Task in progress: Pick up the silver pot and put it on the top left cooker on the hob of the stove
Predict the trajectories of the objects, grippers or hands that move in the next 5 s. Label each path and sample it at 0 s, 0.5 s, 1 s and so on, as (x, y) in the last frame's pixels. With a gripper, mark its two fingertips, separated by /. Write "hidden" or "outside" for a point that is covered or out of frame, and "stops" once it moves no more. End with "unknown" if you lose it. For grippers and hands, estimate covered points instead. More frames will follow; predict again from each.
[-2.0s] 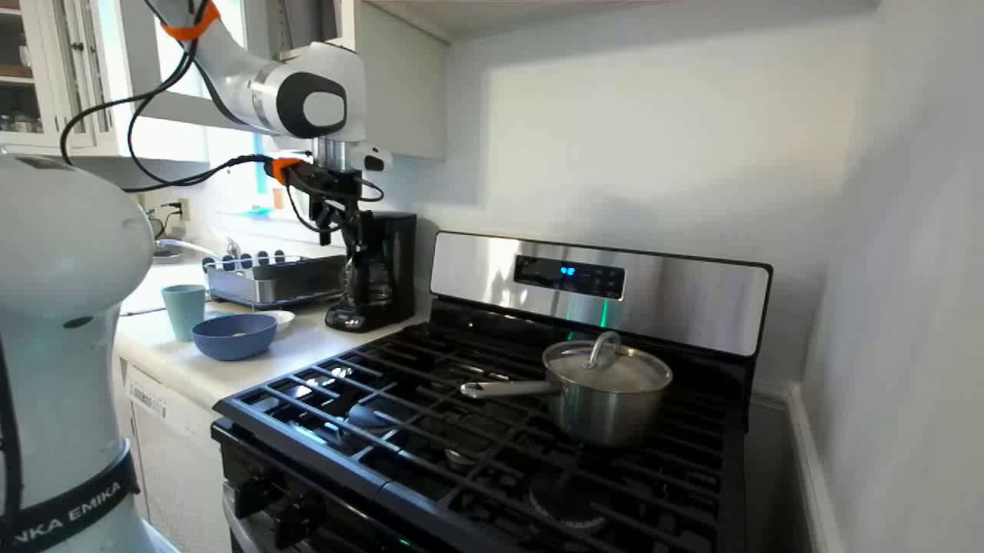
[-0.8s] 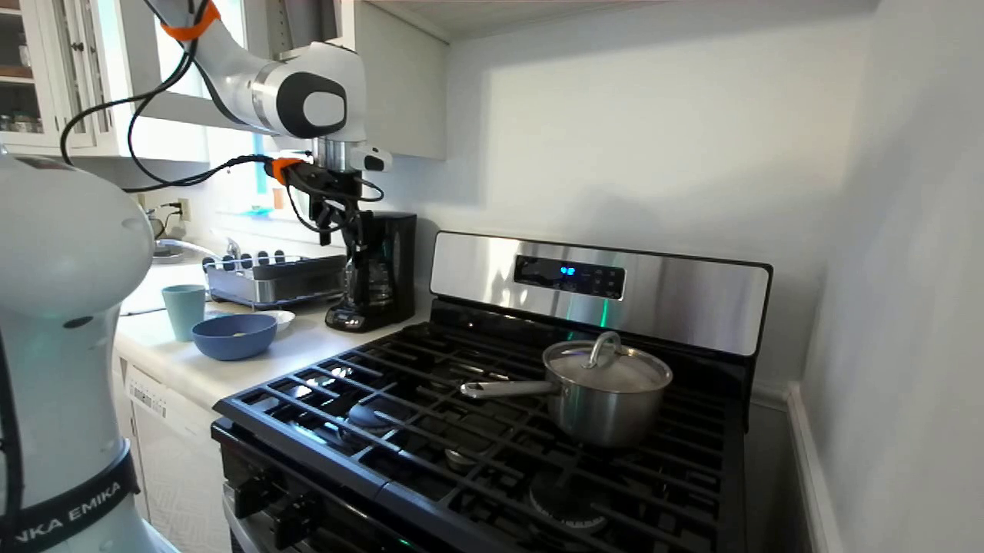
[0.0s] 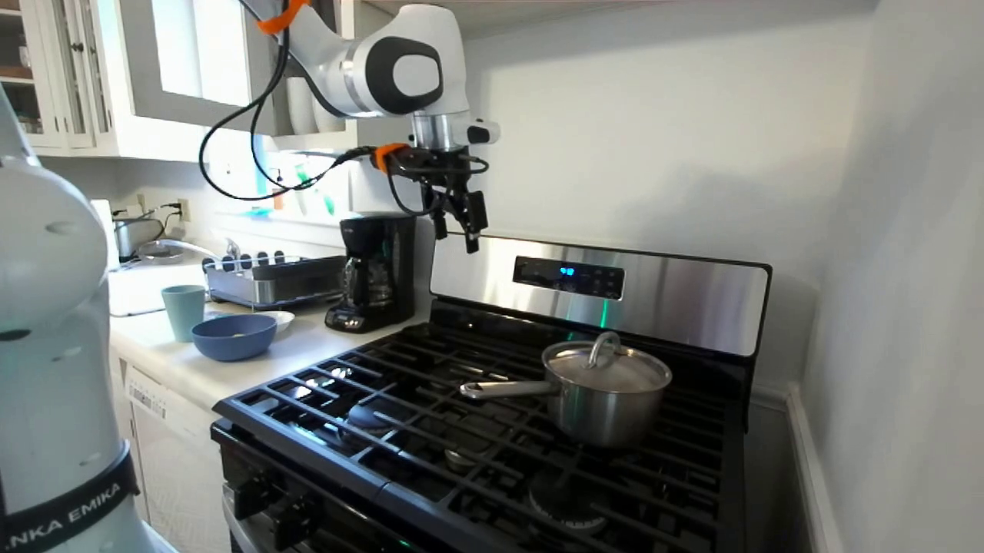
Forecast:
gripper: (472, 251)/(444, 239) (514, 277)/(488, 261) (499, 325)/(476, 305) (517, 348)/(492, 325) (517, 349)/(492, 326) (527, 370)/(502, 345) (547, 394)/(520, 367) (558, 409)/(526, 382) (555, 410)/(531, 392) (551, 402)/(537, 390) (556, 400)/(542, 389)

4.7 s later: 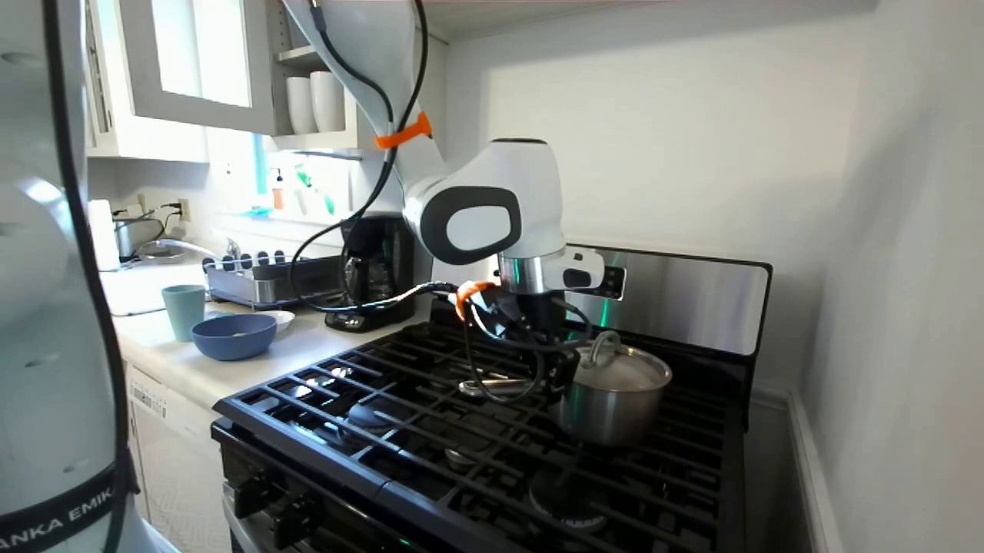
silver pot with lid: (600, 393) (595, 390) (591, 387) (578, 373) (543, 363) (501, 348) (477, 336) (466, 336) (450, 336) (434, 336) (430, 332)
gripper: (554, 401)/(540, 390) (556, 398)/(546, 391) (554, 398)/(544, 390) (537, 380)/(527, 373) (508, 385)/(496, 378) (481, 357)/(468, 353) (457, 348)/(443, 345) (457, 348)/(443, 345) (446, 356)/(432, 353) (421, 348)/(408, 346) (420, 340)/(407, 339)

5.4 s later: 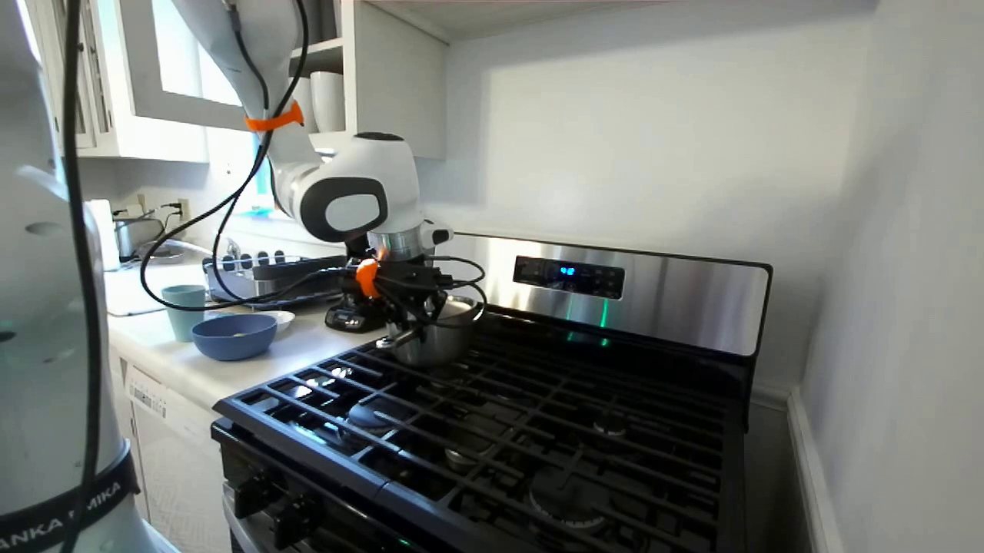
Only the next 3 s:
gripper: (422, 339)/(409, 339) (429, 338)/(417, 337) (430, 339)/(418, 339) (433, 338)/(421, 336) (447, 331)/(415, 328) (444, 323)/(400, 317) (458, 287)/(412, 277)

